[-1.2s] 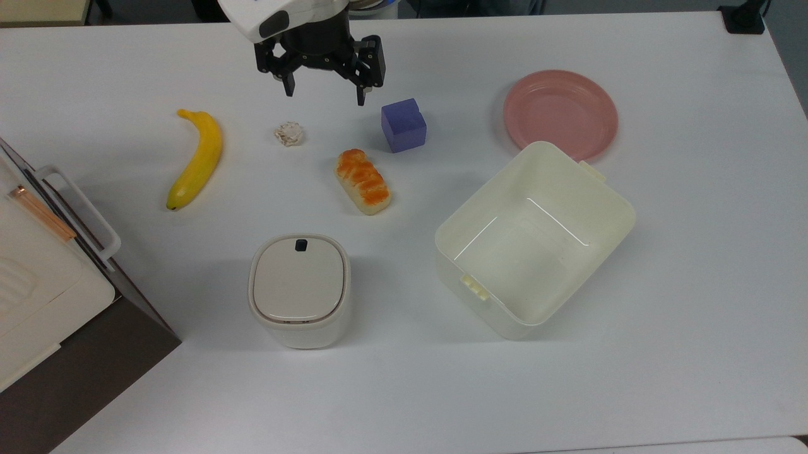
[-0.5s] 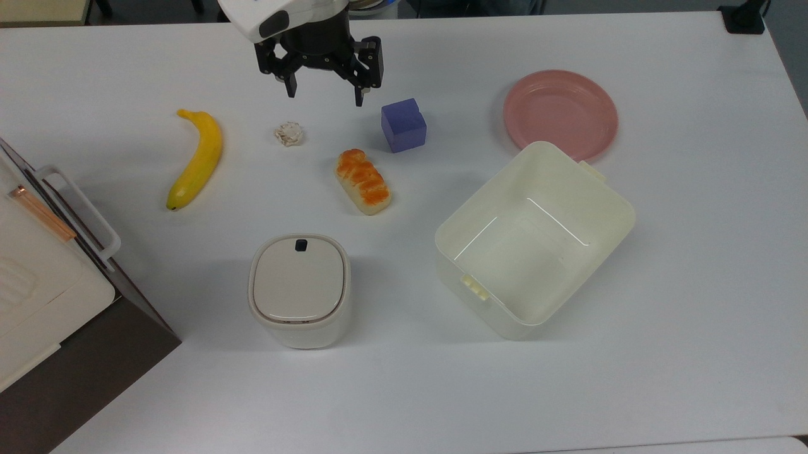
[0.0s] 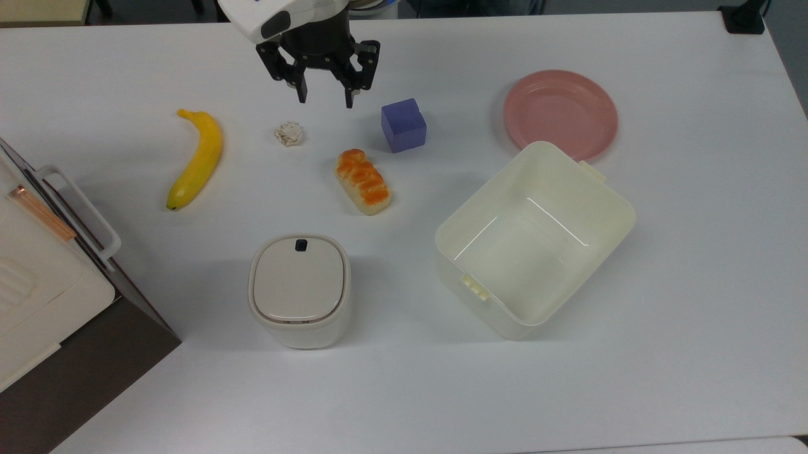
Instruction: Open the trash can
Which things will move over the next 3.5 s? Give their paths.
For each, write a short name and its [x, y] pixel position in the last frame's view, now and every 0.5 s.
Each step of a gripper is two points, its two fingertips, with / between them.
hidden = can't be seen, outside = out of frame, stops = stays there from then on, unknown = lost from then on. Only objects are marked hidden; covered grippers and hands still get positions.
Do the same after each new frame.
gripper: [305, 100]/[350, 104] [320, 137]/[326, 137] [305, 219]/[311, 219] [301, 252]/[309, 252] [304, 260]/[311, 261] [272, 227]/[294, 230] [247, 118]/[316, 125] [254, 90]/[322, 98]

